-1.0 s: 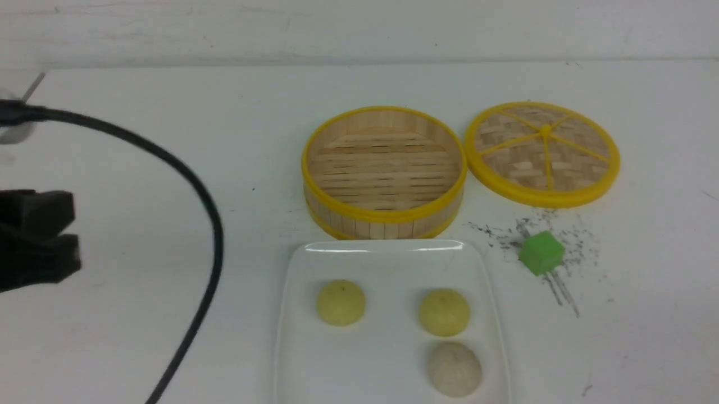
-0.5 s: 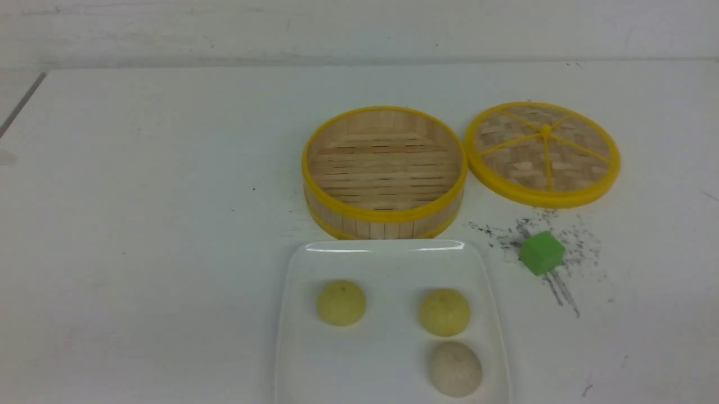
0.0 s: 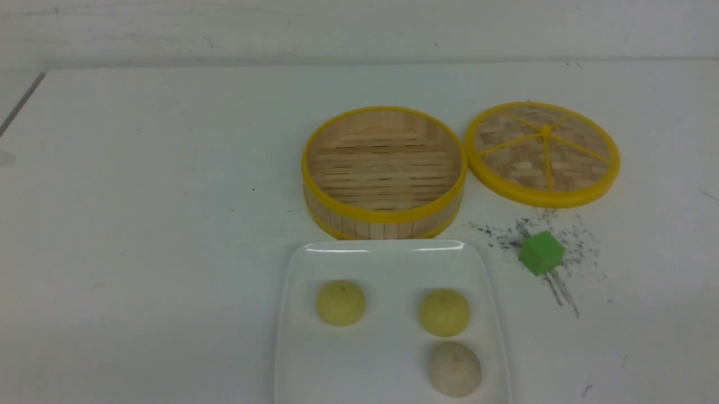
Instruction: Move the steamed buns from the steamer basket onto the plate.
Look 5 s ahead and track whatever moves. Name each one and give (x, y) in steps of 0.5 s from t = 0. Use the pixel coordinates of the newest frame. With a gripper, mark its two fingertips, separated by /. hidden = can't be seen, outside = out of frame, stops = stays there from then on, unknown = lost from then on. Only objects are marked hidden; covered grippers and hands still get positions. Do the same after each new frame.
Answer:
robot's left gripper: outside outside/(2, 364) outside outside outside outside outside outside outside/(20, 381) outside outside

